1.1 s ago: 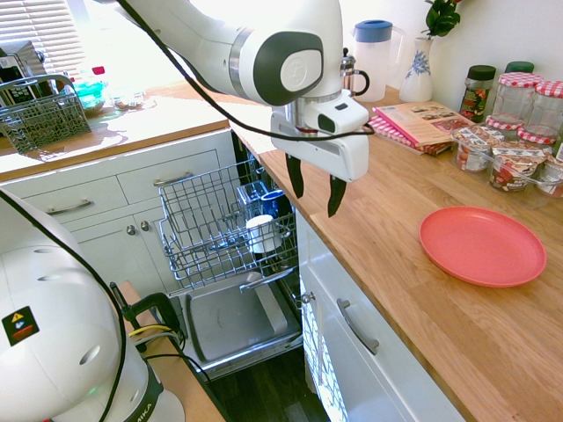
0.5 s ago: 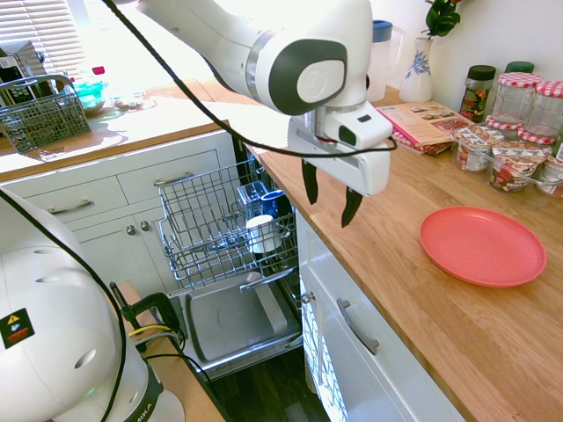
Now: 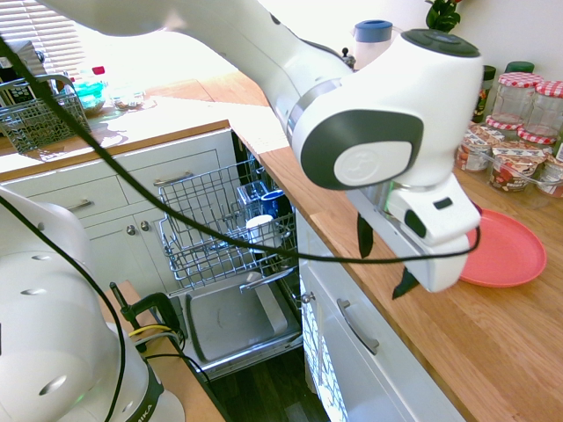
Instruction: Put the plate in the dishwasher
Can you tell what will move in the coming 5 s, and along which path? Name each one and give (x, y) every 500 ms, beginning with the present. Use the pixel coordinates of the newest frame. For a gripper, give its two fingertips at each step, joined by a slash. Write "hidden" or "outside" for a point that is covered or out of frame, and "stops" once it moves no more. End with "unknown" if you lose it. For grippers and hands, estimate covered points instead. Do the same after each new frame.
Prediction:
red plastic plate: (482, 246) (482, 246) (479, 239) (476, 232) (471, 224) (464, 216) (437, 210) (409, 173) (366, 91) (239, 104) (201, 180)
robot gripper: (363, 258)/(393, 298) (418, 259)/(448, 311) (436, 247)/(464, 296) (452, 234)/(477, 279) (452, 234)/(469, 267) (448, 237)/(456, 256) (451, 237)/(453, 246) (438, 182)/(440, 189) (402, 69)/(406, 73) (252, 77)/(256, 77) (199, 153)/(202, 151)

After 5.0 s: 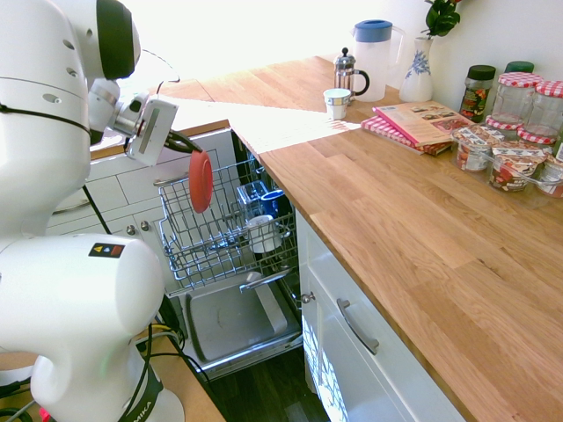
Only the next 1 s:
red plastic plate: (201, 180) (199, 192) (198, 203)
robot gripper: (199, 153)/(202, 151) (195, 165)/(204, 163) (191, 176)/(205, 174)

